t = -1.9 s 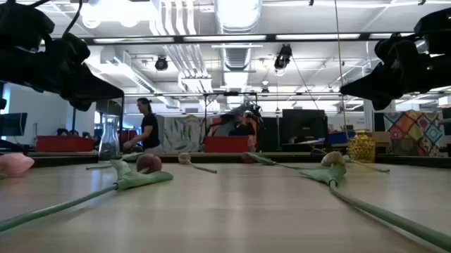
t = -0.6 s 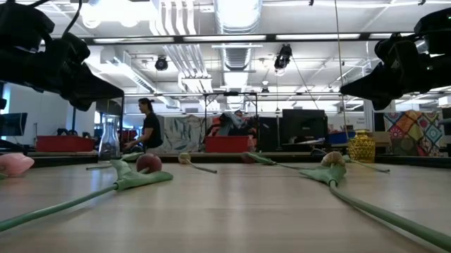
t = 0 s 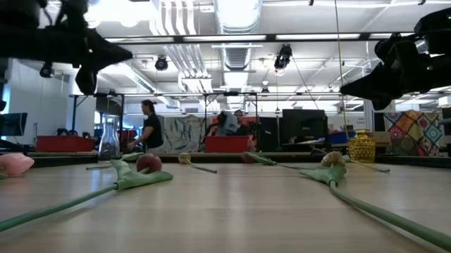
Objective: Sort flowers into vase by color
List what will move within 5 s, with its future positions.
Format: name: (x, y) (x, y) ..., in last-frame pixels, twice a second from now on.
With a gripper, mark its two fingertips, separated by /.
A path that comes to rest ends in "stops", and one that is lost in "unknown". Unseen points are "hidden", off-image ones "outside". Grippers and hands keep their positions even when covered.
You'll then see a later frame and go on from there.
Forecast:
peach tulip with bare stem: (193, 164) (193, 164) (193, 164) (193, 164) (192, 164) (192, 164) (190, 157) (187, 150) (163, 96) (137, 60) (120, 55)
robot's left gripper: (134, 62)/(134, 62) (178, 97)/(178, 97) (192, 144)/(192, 144) (188, 152)/(197, 150) (184, 158)/(194, 156) (181, 159)/(188, 158) (184, 166)/(189, 165) (194, 147)/(194, 147) (177, 73)/(177, 73) (139, 27)/(139, 27) (127, 20)/(127, 20)

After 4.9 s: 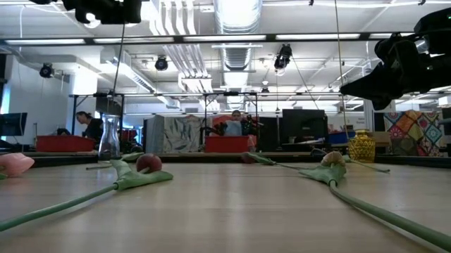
peach tulip with bare stem: (120, 54) (120, 59) (121, 75) (122, 90) (122, 96) stops
robot's left gripper: (129, 21)/(129, 21) (129, 30)/(129, 30) (129, 57)/(129, 57) (129, 75)/(132, 75) (119, 72)/(126, 72) (119, 71)/(127, 71) (140, 52)/(141, 51) (155, 47)/(155, 47) (146, 63)/(146, 63) (145, 30)/(145, 30) (176, 25)/(176, 25)
robot's right gripper: (343, 95)/(343, 95) (343, 95)/(343, 95) (343, 95)/(343, 95) (343, 95)/(343, 95) (343, 95)/(343, 95) (343, 95)/(343, 95) (343, 95)/(343, 95) (343, 95)/(343, 95) (343, 94)/(343, 94) (342, 91)/(342, 91) (338, 69)/(338, 69)

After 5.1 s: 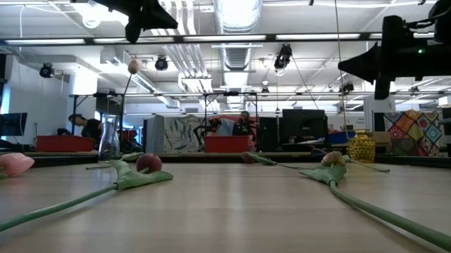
robot's left gripper: (178, 28)/(178, 28) (184, 36)/(184, 36) (186, 39)/(186, 39) (187, 38)/(187, 38) (187, 38)/(187, 38) (188, 35)/(188, 35) (188, 37)/(188, 37) (186, 43)/(186, 43) (185, 44)/(185, 44) (185, 44)/(185, 44) (183, 41)/(183, 41)
robot's right gripper: (337, 71)/(337, 71) (334, 78)/(334, 79) (336, 67)/(336, 67) (367, 91)/(367, 91) (406, 95)/(406, 95) outside outside outside outside outside (409, 127)/(409, 127)

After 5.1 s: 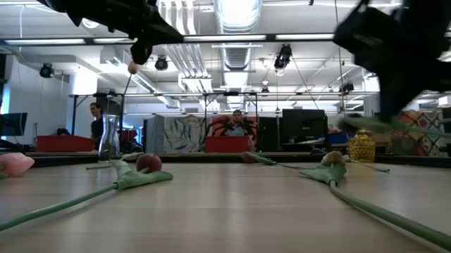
dark purple tulip with leaves: (391, 127) (321, 80) (324, 53) (326, 62) (330, 68) (336, 76) (345, 78) (349, 82) (349, 93) (350, 105) (345, 106)
robot's left gripper: (183, 41)/(183, 41) (186, 33)/(186, 33) stops
robot's right gripper: (381, 117)/(381, 117) (310, 65)/(310, 65) (323, 39)/(323, 39) (327, 50)/(327, 50) (327, 45)/(327, 45) (331, 53)/(331, 53) (342, 56)/(342, 56) (346, 61)/(346, 61) (347, 66)/(349, 66) (347, 73)/(355, 69) (341, 74)/(346, 71)

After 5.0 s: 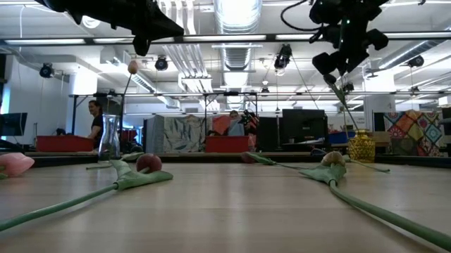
robot's left gripper: (184, 33)/(184, 33) (184, 30)/(184, 30) (183, 31)/(183, 31) (183, 41)/(183, 41) (193, 63)/(193, 63) (175, 78)/(175, 78) (153, 31)/(153, 31) (158, 41)/(158, 41) (202, 28)/(202, 28) (200, 53)/(200, 53) (197, 69)/(197, 69)
robot's right gripper: (341, 74)/(346, 71) (337, 81)/(337, 81) (349, 71)/(349, 71) (345, 68)/(345, 68) (346, 68)/(346, 68) (342, 72)/(342, 72) (335, 75)/(335, 75) (329, 71)/(329, 71) (326, 84)/(326, 84) (329, 89)/(329, 89) (339, 100)/(345, 105)

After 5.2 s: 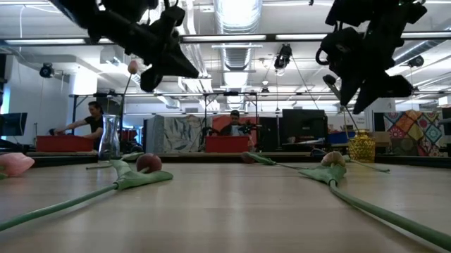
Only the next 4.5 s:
pink tulip with leaves: (355, 162) (355, 162) (355, 162) (355, 162) (342, 141) (321, 106) (300, 72) (282, 23) (278, 8) (278, 7)
robot's left gripper: (198, 77)/(198, 77) (195, 83)/(195, 83) (199, 74)/(199, 74) (199, 76)/(199, 76) (199, 75)/(199, 75) (201, 72)/(201, 72) (209, 42)/(209, 42) (242, 2)/outside outside outside
robot's right gripper: (345, 103)/(355, 110) (366, 121)/(389, 131) (336, 125)/(352, 128) (335, 141)/(348, 141) (336, 162)/(349, 161) (334, 145)/(334, 145) (289, 59)/(290, 59) (275, 3)/(275, 4) outside outside

